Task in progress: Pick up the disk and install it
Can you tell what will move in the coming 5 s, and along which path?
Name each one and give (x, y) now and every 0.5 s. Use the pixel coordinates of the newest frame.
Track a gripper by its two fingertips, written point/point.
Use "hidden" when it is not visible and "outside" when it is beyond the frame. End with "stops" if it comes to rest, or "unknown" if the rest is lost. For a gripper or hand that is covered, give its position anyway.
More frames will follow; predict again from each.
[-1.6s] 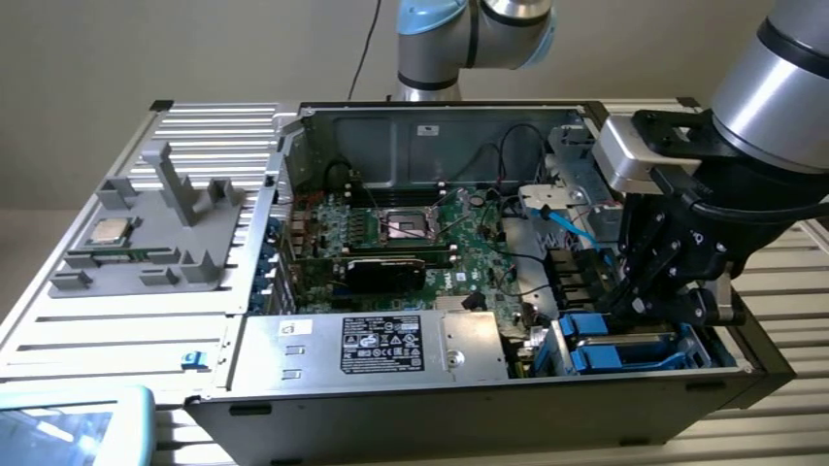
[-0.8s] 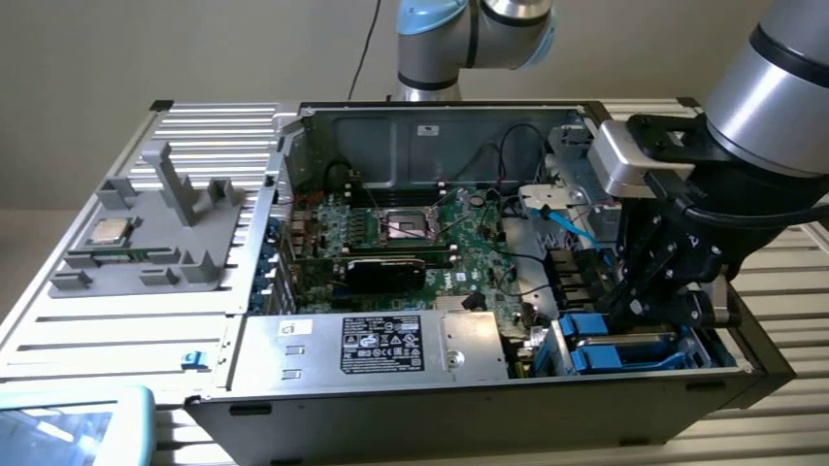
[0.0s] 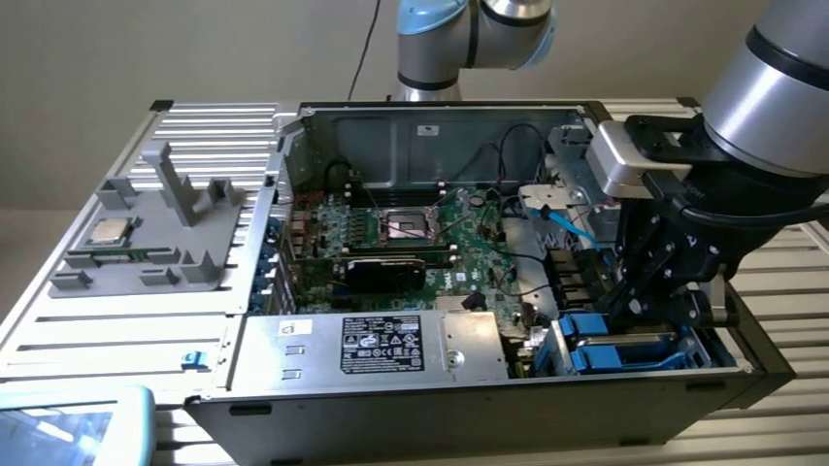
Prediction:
gripper: (621, 305)/(624, 311) (621, 306)/(623, 312) (620, 306)/(622, 312) (620, 307)/(622, 313) (621, 307)/(623, 313) (621, 308)/(623, 314) (620, 309)/(623, 315) (619, 306)/(624, 317) (623, 296)/(632, 316) (637, 285)/(647, 306) (649, 277)/(660, 298)

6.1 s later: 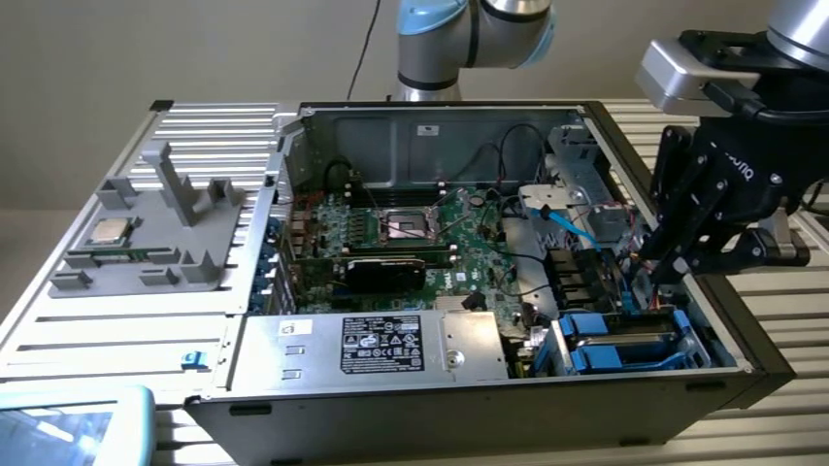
gripper: (654, 256)/(664, 276) (652, 254)/(662, 273) (650, 251)/(661, 271) (649, 249)/(659, 269) (649, 250)/(656, 264) (651, 254)/(652, 254) (647, 247)/(647, 248) stops

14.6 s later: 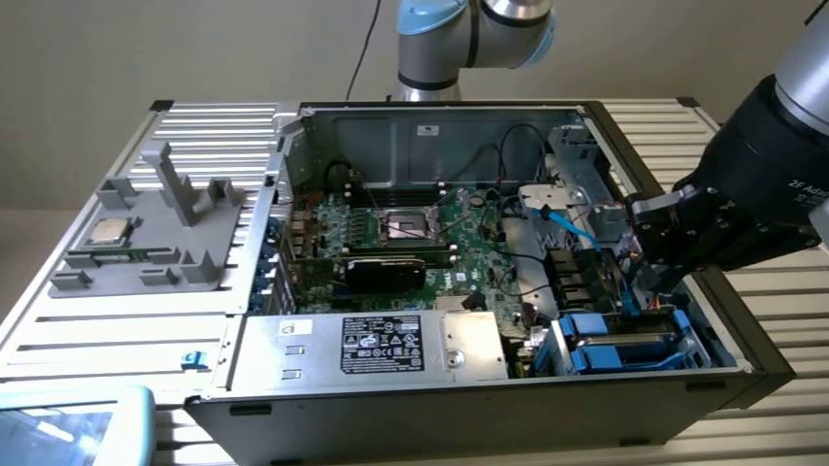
gripper: (656, 279)/(656, 279) (649, 285)/(650, 285) (646, 290)/(646, 290) (644, 295)/(644, 295) (643, 301)/(643, 301) (642, 302)/(643, 302) (651, 297)/(651, 297) (655, 290)/(656, 290) (658, 268)/(659, 268) (658, 248)/(659, 248) (654, 240)/(654, 240)

